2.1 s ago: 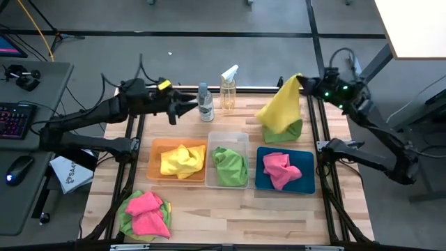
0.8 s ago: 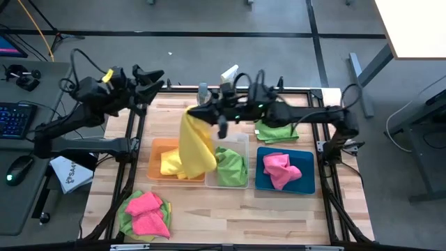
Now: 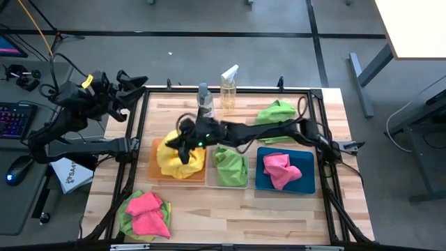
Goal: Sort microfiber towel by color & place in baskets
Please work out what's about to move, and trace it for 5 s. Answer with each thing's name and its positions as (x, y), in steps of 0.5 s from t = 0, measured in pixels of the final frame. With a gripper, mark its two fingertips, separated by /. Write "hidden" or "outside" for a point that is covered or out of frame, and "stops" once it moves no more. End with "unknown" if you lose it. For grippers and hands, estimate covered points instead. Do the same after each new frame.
robot's left gripper: (149, 78)/(148, 87) (161, 83)/(160, 90) (171, 98)/(173, 104) (168, 124)/(175, 125) (172, 122)/(172, 122) (178, 129)/(178, 129) (176, 137)/(176, 137) (177, 157)/(177, 157) (184, 160)/(184, 160) (190, 151)/(190, 151) (191, 135)/(191, 135)
robot's right gripper: (167, 146)/(167, 146) (184, 159)/(184, 159) (202, 162)/(204, 153) (229, 133)/(234, 123) (236, 135)/(242, 125) (240, 140)/(246, 130) (242, 136)/(248, 126) (242, 135)/(248, 125) (242, 133)/(249, 123) (255, 131)/(262, 122) (274, 124)/(283, 122)

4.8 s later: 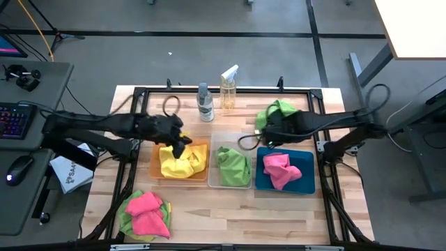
green microfiber towel: (277, 123) (277, 123) (277, 125) (275, 124) (252, 141) (231, 159) (232, 164) stops
pink microfiber towel: (148, 215) (148, 215) (148, 215) (148, 215) (148, 215) (148, 215) (148, 215) (148, 215) (148, 215) (148, 215) (157, 207)
robot's left gripper: (191, 141)/(191, 141) (190, 133)/(190, 133) (190, 133)/(190, 133) (190, 140)/(190, 140) (192, 125)/(192, 125) (192, 121)/(192, 121) (192, 121)/(192, 121) (191, 126)/(191, 129) (158, 198)/(156, 205) (142, 202)/(144, 212) (154, 191)/(154, 191)
robot's right gripper: (273, 131)/(282, 125) (273, 114)/(281, 113) (271, 125)/(278, 122) (274, 120)/(274, 120) (248, 128)/(248, 128) (237, 157)/(237, 157) (235, 165)/(239, 161) (231, 162)/(235, 149) (234, 148)/(240, 135) (235, 143)/(241, 130) (240, 140)/(246, 127)

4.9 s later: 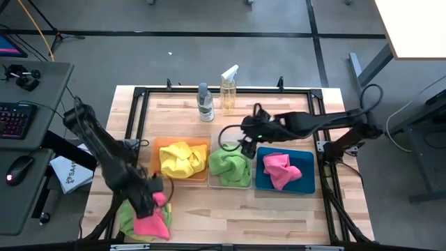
pink microfiber towel: (151, 217) (201, 147) (257, 150) (278, 160) (281, 167) (281, 170) (279, 170) (277, 170) (281, 172) stops
robot's left gripper: (151, 197)/(151, 197) (195, 138)/(195, 138) (258, 131)/(258, 131) (284, 141)/(284, 141) (284, 169)/(284, 169) (277, 167)/(278, 172) (256, 156)/(255, 165) (219, 128)/(221, 136) (203, 123)/(206, 130) (198, 116)/(198, 122) (157, 196)/(156, 203)
robot's right gripper: (238, 141)/(244, 129) (259, 120)/(266, 108) (277, 100)/(287, 90) (278, 101)/(288, 91) (279, 101)/(290, 91) (280, 104)/(291, 95) (283, 128)/(294, 119) (265, 173)/(273, 167) (276, 170)/(287, 164) (270, 158)/(282, 151) (259, 145)/(269, 135)

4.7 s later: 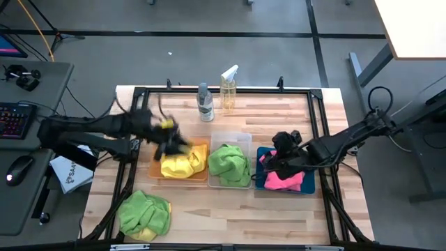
green microfiber towel: (144, 214) (144, 215) (144, 215) (163, 205) (208, 160) (235, 142) (231, 125) (228, 123) (230, 139) (232, 156) (232, 161)
robot's left gripper: (192, 148)/(189, 154) (144, 208)/(143, 217) (141, 212)/(143, 219) (148, 212)/(148, 212) (204, 148)/(204, 148) (238, 134)/(238, 134) (229, 123)/(229, 123) (234, 123)/(234, 123) (214, 152)/(214, 152) (218, 169)/(218, 169) (239, 153)/(239, 153)
robot's right gripper: (261, 150)/(272, 141) (259, 142)/(269, 132) (259, 140)/(269, 130) (259, 139)/(269, 129) (261, 132)/(273, 123) (271, 122)/(283, 114) (273, 122)/(285, 114) (274, 120)/(286, 112) stops

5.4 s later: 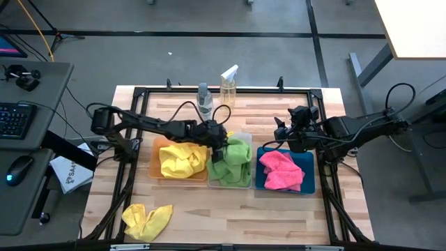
pale yellow microfiber towel: (146, 222) (146, 222) (146, 222) (146, 222) (147, 222) (149, 222) (153, 216) (168, 177) (177, 136) (183, 158) (184, 158)
robot's left gripper: (229, 145)/(229, 145) (228, 147)/(229, 148) (206, 137)/(207, 146) (176, 162)/(176, 171) (156, 200)/(154, 212) (148, 222)/(146, 234) (145, 225)/(145, 233) (169, 175)/(169, 175) (180, 143)/(180, 143) (182, 153)/(182, 153) (176, 169)/(176, 169)

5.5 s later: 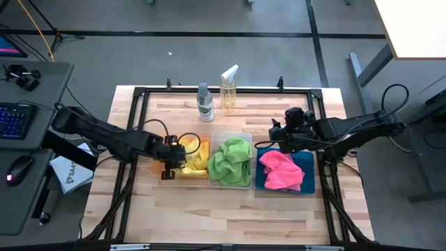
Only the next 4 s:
robot's left gripper: (180, 159)/(180, 164) (173, 141)/(174, 149) (174, 126)/(175, 127) (173, 129)/(173, 129) stops
robot's right gripper: (272, 120)/(285, 114) (274, 119)/(287, 112) (274, 124)/(281, 119) (277, 129)/(278, 129) (291, 136)/(291, 136) (286, 136)/(286, 136) (281, 142)/(281, 142) stops

